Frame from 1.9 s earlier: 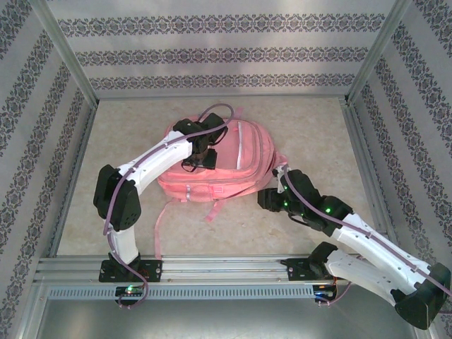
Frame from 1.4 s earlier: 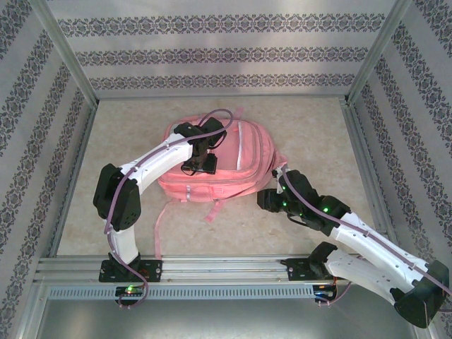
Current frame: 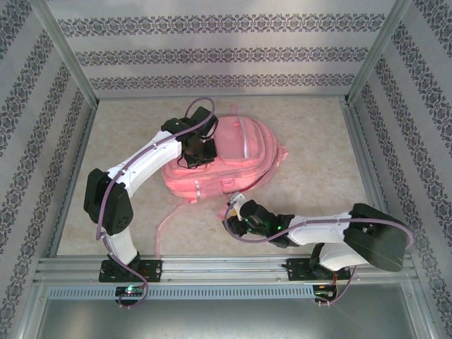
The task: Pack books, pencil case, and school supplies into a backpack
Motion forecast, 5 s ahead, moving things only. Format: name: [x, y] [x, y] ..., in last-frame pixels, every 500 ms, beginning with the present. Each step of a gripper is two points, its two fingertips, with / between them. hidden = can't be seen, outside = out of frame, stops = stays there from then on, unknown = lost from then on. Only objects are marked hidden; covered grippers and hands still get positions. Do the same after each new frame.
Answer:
robot's right gripper: [224, 221]/[232, 214] [227, 209]/[237, 203] [222, 201]/[229, 197] [231, 196]/[231, 196] [240, 197]/[241, 197] [238, 203]/[247, 198] [226, 204]/[235, 197] [222, 201]/[230, 195] [219, 195]/[224, 192] [229, 194]/[230, 193] [243, 188]/[245, 187]

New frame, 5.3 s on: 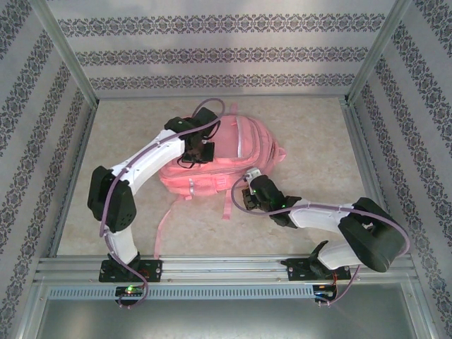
pink backpack: [219, 155] [225, 154] [225, 154] [225, 154] [222, 154] [218, 152] [211, 148] [204, 147] [204, 146] stops
robot's left gripper: [198, 151]/[198, 151] [194, 140]/[204, 141] [169, 161]/[182, 153] [193, 166]/[201, 158] [189, 164]/[193, 160] [174, 157]/[179, 154] [153, 168]/[166, 157] [169, 185]/[176, 175] [180, 178]/[181, 176] [177, 173]/[177, 173] [167, 168]/[167, 168]
robot's right gripper: [245, 191]/[246, 191] [223, 208]/[224, 207] [219, 207]/[220, 207] [216, 208]/[217, 207] [228, 208]/[229, 208] [247, 198]/[248, 198] [204, 204]/[205, 204] [192, 201]/[193, 201] [192, 201]/[193, 201] [208, 199]/[210, 199] [226, 190]/[227, 190]

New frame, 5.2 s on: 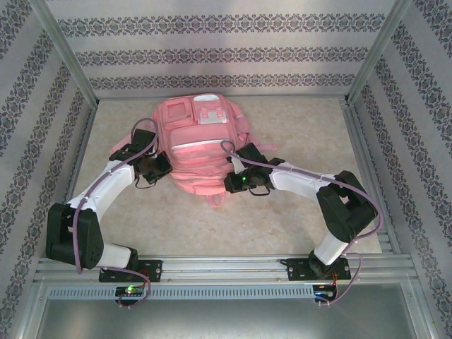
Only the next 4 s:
pink backpack: [201, 143] [197, 143] [194, 142] [193, 141] [191, 140] [189, 138] [188, 138] [185, 135] [185, 135]
robot's left gripper: [162, 165]/[162, 164] [151, 169]/[163, 158] [166, 180]/[173, 169] [171, 171]/[171, 171] [166, 171]/[166, 171] [157, 172]/[173, 158] [126, 177]/[151, 169] [117, 168]/[140, 158] [118, 171]/[140, 161]
robot's right gripper: [227, 187]/[228, 187] [205, 193]/[206, 193] [198, 190]/[200, 190] [203, 191]/[204, 191] [226, 168]/[227, 168] [239, 158]/[261, 159] [287, 165]/[312, 166] [299, 169]/[324, 171] [299, 157]/[322, 159]

